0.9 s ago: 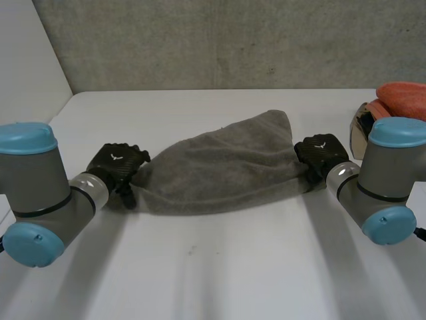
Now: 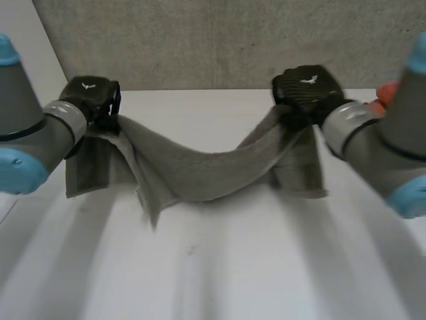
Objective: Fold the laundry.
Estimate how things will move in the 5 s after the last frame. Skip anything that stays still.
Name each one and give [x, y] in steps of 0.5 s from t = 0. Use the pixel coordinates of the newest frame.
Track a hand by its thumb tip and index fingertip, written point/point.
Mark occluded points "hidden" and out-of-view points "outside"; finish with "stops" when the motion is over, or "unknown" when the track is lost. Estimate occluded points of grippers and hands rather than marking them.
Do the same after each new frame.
gray towel: [196, 168] [192, 170] [188, 172] [188, 172] [216, 145] [216, 180] [216, 188] [216, 191] [232, 149] [208, 127] [226, 162]
left robot hand: [114, 129]/[118, 113] [104, 170]/[123, 139] [95, 211]/[128, 165] [108, 200]/[132, 148] [156, 201]/[173, 157] [135, 142]/[143, 132] [128, 152]/[139, 114] [121, 194]/[137, 139] [138, 211]/[150, 159] [150, 190]/[154, 167] [55, 132]/[66, 120]
right robot hand: [285, 125]/[279, 109] [264, 162]/[256, 132] [244, 200]/[232, 155] [242, 165]/[235, 153] [290, 52]/[283, 37] [325, 121]/[315, 111] [328, 153]/[313, 111] [315, 174]/[304, 144] [288, 83]/[280, 68] [279, 25]/[266, 10] [343, 111]/[335, 100]

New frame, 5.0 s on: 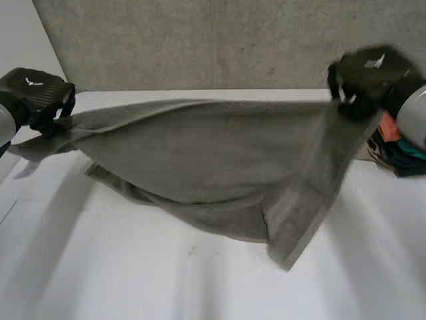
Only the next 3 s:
gray towel: [226, 162] [201, 80] [188, 78] [187, 152] [182, 156] [186, 150] [186, 150]
left robot hand: [55, 132]/[66, 120] [47, 67]/[55, 55] [60, 90]/[68, 76] [77, 189]/[87, 172] [68, 224]/[87, 190] [63, 209]/[86, 181] [64, 185]/[77, 173]
right robot hand: [343, 111]/[335, 100] [342, 56]/[333, 49] [328, 88]/[319, 78] [311, 183]/[303, 167] [312, 182]/[304, 165] [311, 183]/[304, 166] [315, 181]/[308, 165]

